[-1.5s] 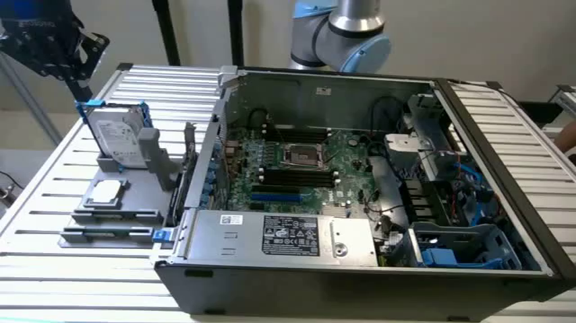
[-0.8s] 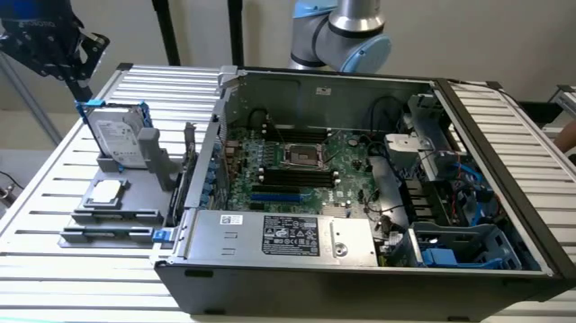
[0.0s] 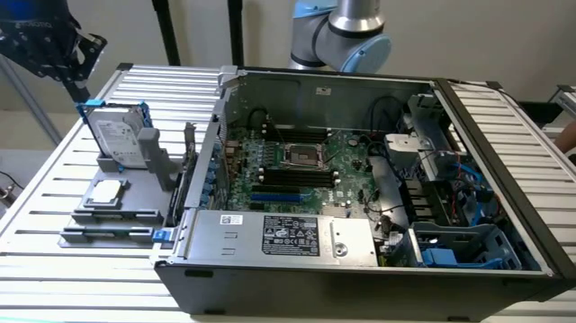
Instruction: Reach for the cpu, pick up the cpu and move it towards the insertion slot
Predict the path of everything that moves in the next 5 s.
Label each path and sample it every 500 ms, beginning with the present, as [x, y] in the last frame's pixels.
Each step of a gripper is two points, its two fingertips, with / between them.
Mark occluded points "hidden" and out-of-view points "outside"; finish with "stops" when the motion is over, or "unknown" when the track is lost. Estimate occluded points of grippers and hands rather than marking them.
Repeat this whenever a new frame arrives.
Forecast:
black two-finger gripper: [78, 100]/[85, 99] [72, 106]/[79, 104] [66, 112]/[72, 110] [60, 117]/[68, 115] [55, 117]/[71, 116] [48, 118]/[77, 118] [42, 119]/[84, 121] [44, 124]/[88, 126] [47, 129]/[91, 131] [50, 134]/[94, 135] [52, 139]/[97, 140]

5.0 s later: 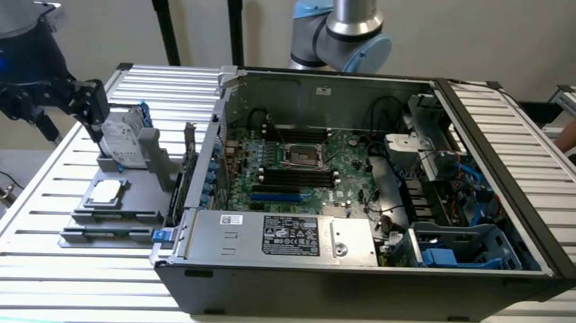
black two-finger gripper: [52, 139]/[97, 140] [54, 143]/[99, 144] [55, 147]/[101, 148] [57, 151]/[102, 152] [60, 155]/[104, 156] [63, 159]/[105, 160] [65, 163]/[106, 164] [67, 167]/[108, 168] [69, 170]/[110, 171] [71, 175]/[111, 176] [73, 179]/[113, 180]

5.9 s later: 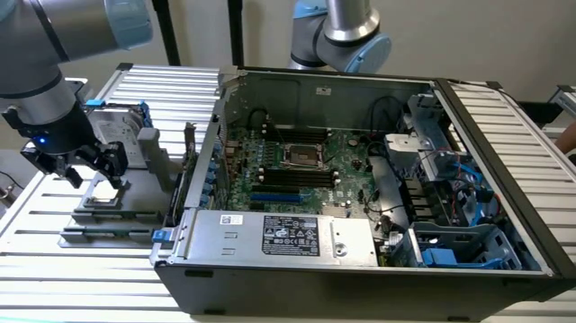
black two-finger gripper: [77, 186]/[117, 187] [80, 189]/[119, 189] [82, 190]/[120, 190] [83, 190]/[121, 190] [84, 191]/[122, 191] [84, 191]/[122, 191] [85, 191]/[123, 191] stops

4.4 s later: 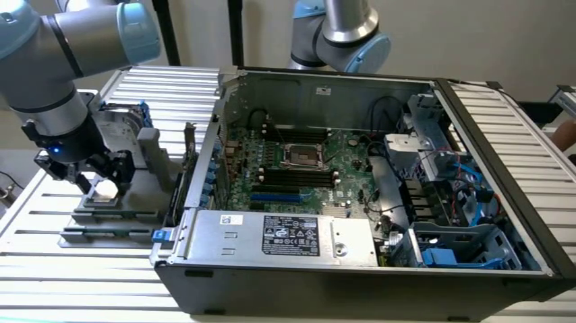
silver square CPU: [105, 191] [105, 191] [105, 191] [105, 191] [105, 191] [105, 190] [102, 185] [98, 180] [95, 173] [91, 165] [87, 156]
black two-finger gripper: [85, 191]/[123, 191] [88, 192]/[122, 192] [90, 193]/[120, 193] [92, 194]/[120, 194] [93, 194]/[120, 194] [92, 193]/[119, 193] [89, 188]/[117, 188] [85, 182]/[114, 183] [81, 175]/[111, 176] [77, 167]/[107, 168] [72, 158]/[104, 159]

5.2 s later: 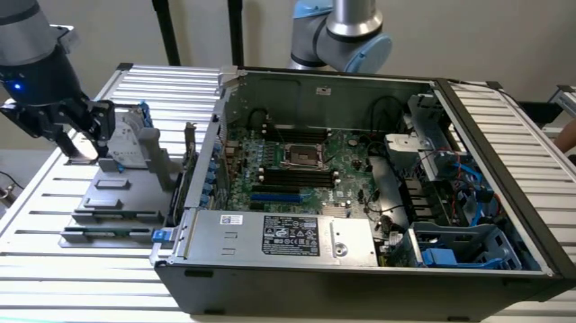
silver square CPU: [85, 153] [89, 142] [92, 131] [99, 120] [109, 108] [122, 101] [137, 96] [154, 93] [171, 92] [188, 92] [205, 92]
black two-finger gripper: [70, 154]/[103, 155] [73, 143]/[107, 145] [76, 132]/[112, 134] [82, 121]/[119, 123] [91, 109]/[130, 110] [104, 100]/[143, 103] [119, 95]/[158, 98] [135, 93]/[174, 96] [152, 92]/[191, 95] [169, 92]/[207, 95] [186, 93]/[224, 96]

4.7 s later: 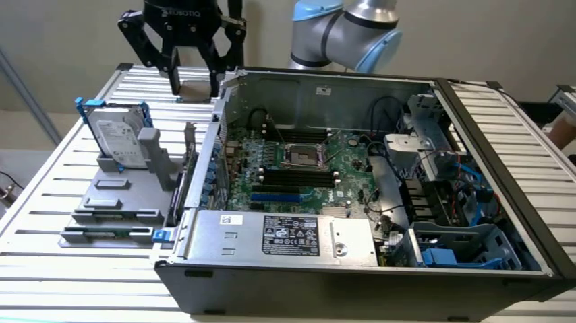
silver square CPU: [195, 92] [212, 92] [228, 93] [245, 94] [261, 95] [273, 93] [284, 91] [293, 91] [301, 91] [305, 92] [309, 93]
black two-finger gripper: [176, 92]/[214, 95] [193, 94]/[230, 96] [210, 95]/[246, 97] [226, 96]/[262, 98] [243, 98]/[278, 100] [255, 96]/[289, 98] [267, 94]/[301, 96] [277, 93]/[310, 95] [285, 93]/[317, 95] [290, 94]/[321, 96] [294, 95]/[324, 97]

